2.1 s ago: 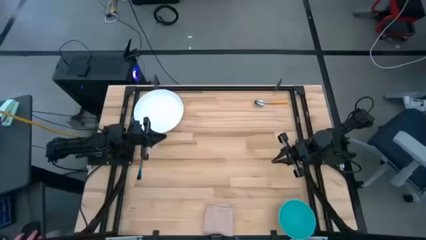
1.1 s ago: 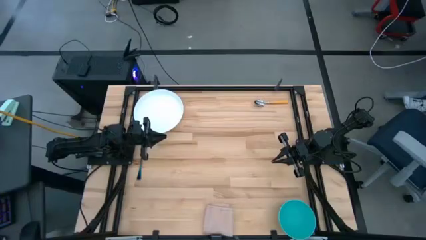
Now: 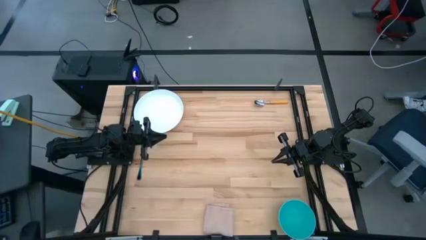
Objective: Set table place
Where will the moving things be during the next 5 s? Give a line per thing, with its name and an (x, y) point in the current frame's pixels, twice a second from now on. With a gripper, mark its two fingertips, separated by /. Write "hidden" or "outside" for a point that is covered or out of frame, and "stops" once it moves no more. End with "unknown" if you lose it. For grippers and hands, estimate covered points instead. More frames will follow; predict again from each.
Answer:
robot's right gripper: (272, 162)/(271, 161) (272, 162)/(271, 161) (272, 162)/(271, 161) (273, 163)/(273, 162) (275, 161)/(275, 161) (272, 166)/(272, 166) (284, 182)/(284, 182) (288, 191)/(288, 190) (286, 191)/(285, 189) (288, 200)/(287, 195) (291, 207)/(289, 201)

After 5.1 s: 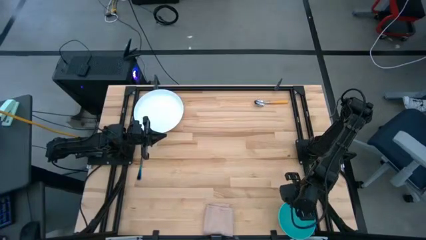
teal bowl: (297, 219) (297, 219) (297, 219) (297, 220) (294, 222) (279, 200) (258, 161) (236, 122) (228, 104) (224, 91) (225, 89)
robot's left gripper: (167, 136)/(167, 136) (167, 136)/(167, 136) (167, 135)/(167, 136) (167, 135)/(167, 136) (167, 135)/(167, 136) (167, 135)/(167, 136) (167, 135)/(167, 135) (165, 126)/(165, 126) (170, 118)/(170, 119) (188, 106)/(188, 106) (202, 95)/(203, 97)
robot's right gripper: (292, 207)/(290, 202) (289, 205)/(287, 199) (290, 206)/(288, 201) (288, 206)/(286, 200) (287, 208)/(285, 202) (275, 197)/(275, 197) (249, 152)/(249, 152) (244, 103)/(244, 103) (239, 88)/(239, 88) (238, 80)/(238, 80) (240, 77)/(240, 77)

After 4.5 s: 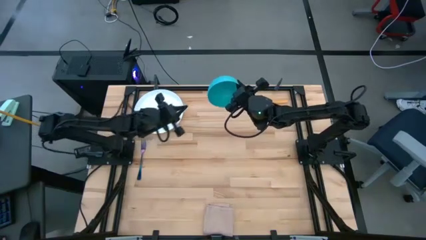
teal bowl: (224, 91) (225, 89) (225, 88) (225, 89) (223, 88) (222, 88) (221, 91) (216, 91) (195, 90) (182, 94) (173, 99)
robot's left gripper: (188, 106)/(188, 106) (202, 95)/(203, 97) (205, 89)/(210, 95) (205, 84)/(210, 88) (207, 83)/(211, 87) (208, 84)/(209, 85) (208, 85)/(208, 85) (203, 81)/(203, 81) (183, 79)/(183, 80) (158, 88)/(159, 88) (148, 100)/(148, 100)
robot's right gripper: (238, 80)/(238, 80) (240, 77)/(240, 77) (239, 77)/(240, 77) (238, 78)/(238, 77) (237, 78)/(237, 78) (236, 79)/(237, 78) (232, 82)/(237, 78) (234, 84)/(242, 76) (241, 87)/(249, 78) (238, 102)/(245, 92) (235, 109)/(242, 99)

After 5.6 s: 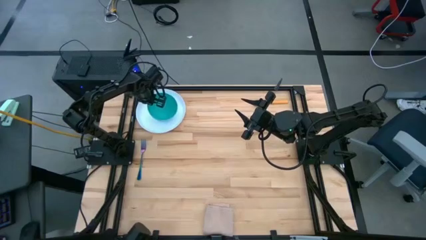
robot's left gripper: (150, 102)/(150, 102) (149, 102)/(152, 103) (147, 99)/(150, 100) (143, 111)/(145, 112) (142, 138)/(145, 139) (144, 152)/(146, 153) (150, 151)/(151, 152) (150, 155)/(151, 156) (147, 167)/(147, 168) (140, 176)/(140, 176) (138, 177)/(138, 177)

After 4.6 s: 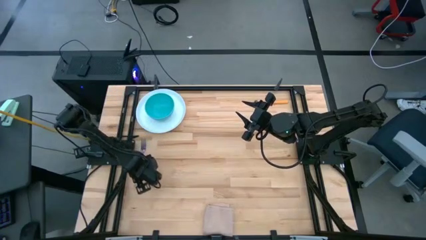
iridescent fork: (141, 160) (141, 160) (142, 161) (149, 168) stops
robot's left gripper: (139, 177)/(139, 177) (137, 177)/(137, 177) (140, 180)/(140, 180) (150, 188)/(150, 188) (144, 181)/(144, 182) (145, 179)/(146, 179) (148, 172)/(151, 173) (146, 169)/(151, 170) (150, 170)/(152, 170) stops

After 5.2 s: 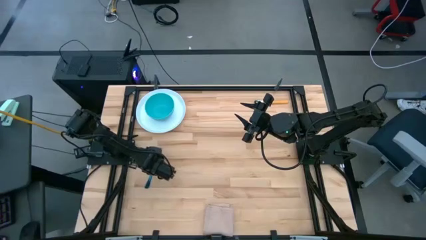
iridescent fork: (153, 169) (166, 163) (186, 142) (196, 119) (196, 110) stops
robot's left gripper: (153, 170)/(154, 170) (165, 165)/(166, 165) (186, 144)/(186, 144) (199, 119)/(199, 119) (196, 110)/(197, 110) (197, 110)/(198, 110) (197, 109)/(198, 109) (202, 99)/(203, 100) (208, 114)/(209, 115) (209, 126)/(210, 127) (210, 130)/(210, 131)
robot's right gripper: (235, 114)/(241, 104) (235, 114)/(241, 104) (237, 113)/(242, 102) (238, 112)/(244, 101) (238, 112)/(244, 101) (238, 112)/(244, 101) (239, 111)/(244, 101) (253, 109)/(258, 99) (263, 107)/(269, 100) (271, 110)/(278, 104) (272, 110)/(277, 104)

